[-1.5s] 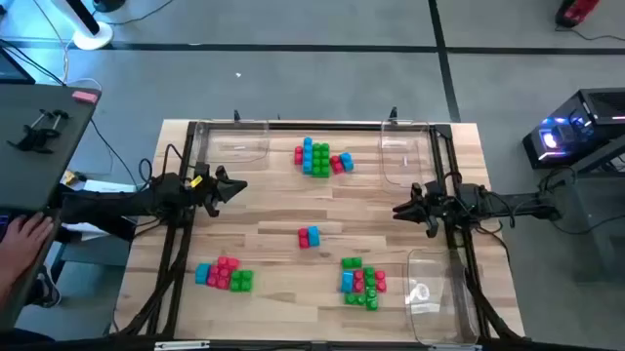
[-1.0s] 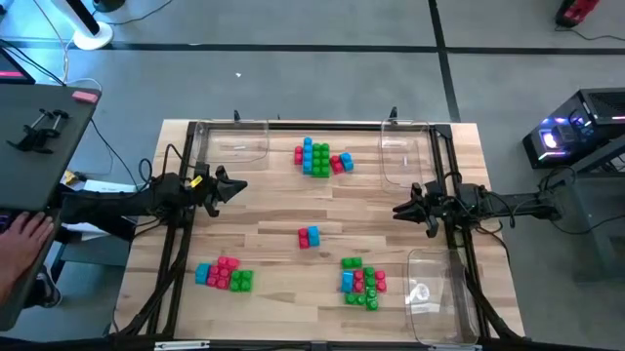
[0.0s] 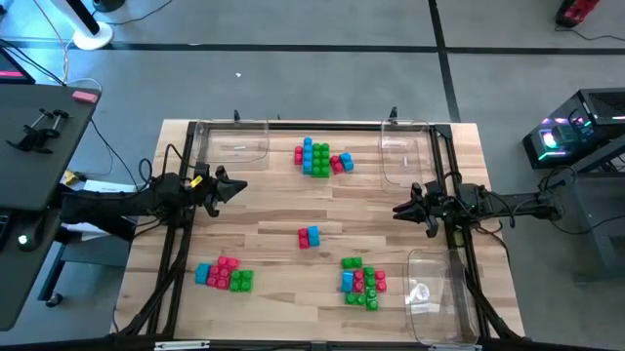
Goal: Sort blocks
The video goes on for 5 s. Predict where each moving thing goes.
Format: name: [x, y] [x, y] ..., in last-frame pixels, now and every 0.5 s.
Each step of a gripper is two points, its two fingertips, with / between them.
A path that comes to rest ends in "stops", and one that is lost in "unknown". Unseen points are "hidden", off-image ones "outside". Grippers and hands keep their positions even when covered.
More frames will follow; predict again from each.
robot's left gripper: [248, 184]/[248, 184] [248, 184]/[248, 184] [248, 184]/[248, 184] [239, 166]/[239, 166] [236, 146]/[236, 146] [298, 164]/[298, 164] [296, 165]/[295, 167] [268, 233]/[270, 244] [299, 233]/[299, 239] [310, 241]/[310, 241] [293, 231]/[293, 231]
robot's right gripper: [392, 211]/[392, 211] [392, 211]/[392, 211] [392, 211]/[392, 211] [392, 211]/[392, 211] [392, 211]/[392, 211] [410, 169]/[410, 169] [390, 183]/[390, 183] [344, 206]/[344, 199] [349, 193]/[349, 193] [372, 188]/[372, 187] [375, 188]/[375, 188]

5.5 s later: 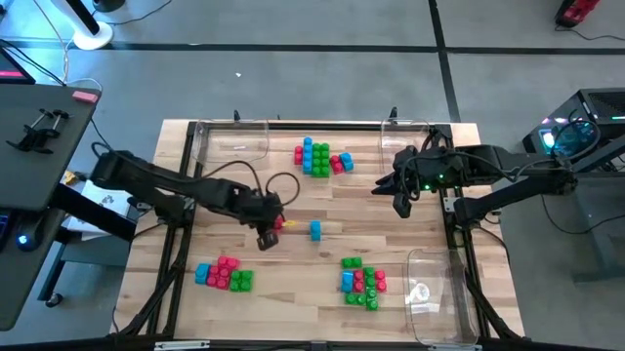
red block: [277, 221] hidden hidden hidden hidden hidden hidden [228, 145] stops
robot's left gripper: [276, 224]/[277, 225] [270, 218]/[278, 230] [271, 219]/[283, 231] [279, 218]/[282, 221] [234, 145]/[241, 149] [224, 133]/[237, 138] [244, 179]/[254, 188] [224, 252]/[229, 262] [233, 265]/[232, 268] [226, 265]/[226, 265] [238, 251]/[238, 251]

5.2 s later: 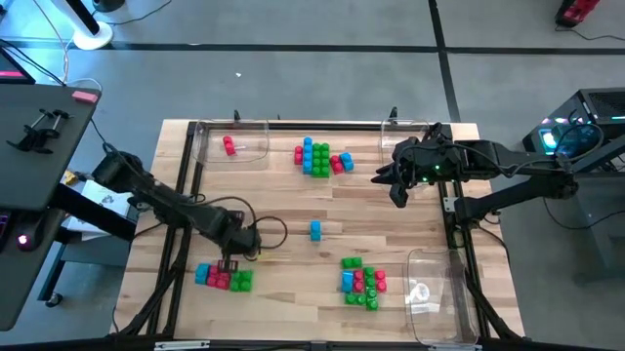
red block: hidden hidden hidden hidden [253, 244] [248, 159] [243, 148] stops
robot's left gripper: [238, 248]/[238, 248] [237, 244]/[238, 248] [233, 234]/[238, 251] [239, 235]/[243, 251] [248, 246]/[249, 251] [249, 141]/[255, 149] [238, 123]/[249, 133] [246, 178]/[255, 190] [274, 191]/[281, 208] [284, 172]/[289, 186] [289, 207]/[289, 207]
robot's right gripper: [376, 173]/[376, 173] [376, 172]/[376, 172] [376, 170]/[376, 170] [376, 170]/[376, 170] [376, 170]/[376, 170] [376, 169]/[376, 169] [376, 169]/[376, 169] [376, 170]/[376, 170] [381, 232]/[381, 232] [381, 271]/[381, 271] [385, 287]/[385, 287]

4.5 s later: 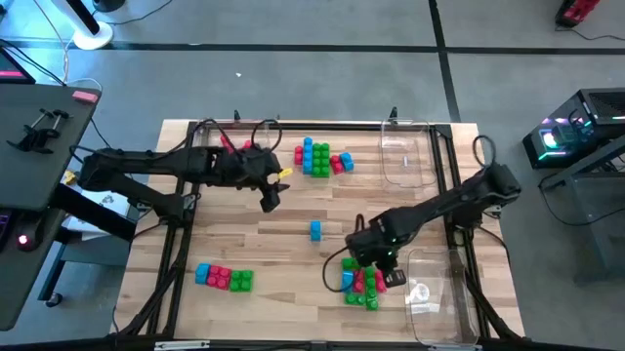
red block: [380, 281] [379, 277] [378, 273] hidden hidden hidden [375, 224] [381, 223] hidden hidden [322, 178]
robot's left gripper: [284, 172]/[289, 186] [289, 207]/[289, 207] [289, 205]/[289, 205] [288, 203]/[288, 203] [288, 202]/[288, 202] [293, 194]/[293, 194] [294, 188]/[294, 188] [299, 177]/[299, 177] [302, 170]/[302, 170] [277, 139]/[278, 141] [307, 154]/[309, 169]
robot's right gripper: [381, 271]/[381, 271] [385, 287]/[385, 287] [383, 281]/[383, 281] [379, 242]/[379, 242] [373, 228]/[373, 228] [376, 216]/[381, 214] [368, 227]/[382, 225] [379, 227]/[386, 226] [380, 224]/[382, 223] [346, 196]/[346, 195] [323, 173]/[323, 173]

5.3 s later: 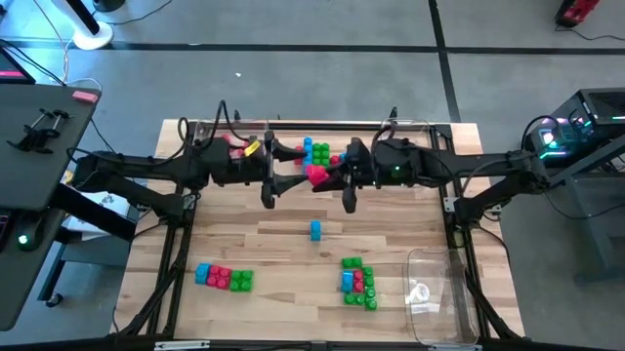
red block: [316, 175] [314, 171] [311, 171] [289, 161] [267, 152] [245, 142] [257, 149] stops
robot's left gripper: [308, 155]/[309, 175] [315, 156]/[315, 176] [316, 158]/[316, 173] [314, 151]/[314, 158] [248, 125]/[254, 128] [228, 128]/[239, 131] [249, 146]/[262, 152] [254, 225]/[262, 238] [231, 285]/[231, 285] [225, 279]/[225, 279] [226, 275]/[226, 275]
robot's right gripper: [317, 173]/[317, 173] [314, 170]/[314, 170] [312, 171]/[312, 171] [314, 161]/[316, 153] [339, 149]/[346, 137] [340, 151]/[346, 139] [340, 152]/[347, 141] [343, 157]/[350, 145] [342, 160]/[348, 148] [348, 167]/[349, 166] [350, 166]/[350, 166]

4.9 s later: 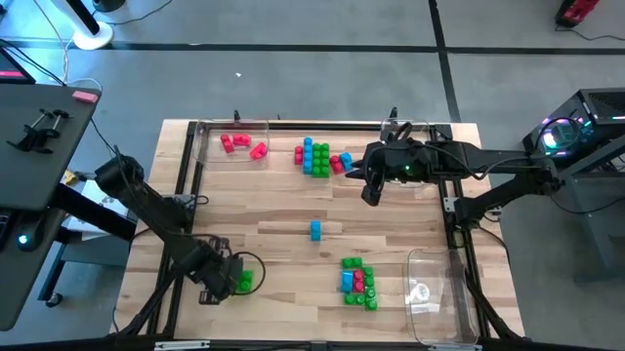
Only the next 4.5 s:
red block: hidden hidden hidden [221, 272] [219, 260] [220, 261] [228, 261] [242, 259] [256, 257] [256, 257]
robot's left gripper: [223, 276]/[223, 276] [226, 274]/[226, 274] [221, 283]/[221, 283] [231, 267]/[231, 267] [228, 246]/[228, 246] [206, 259]/[206, 259] [219, 261]/[219, 261] [254, 239]/[254, 239] [256, 244]/[256, 244] [252, 248]/[253, 261]

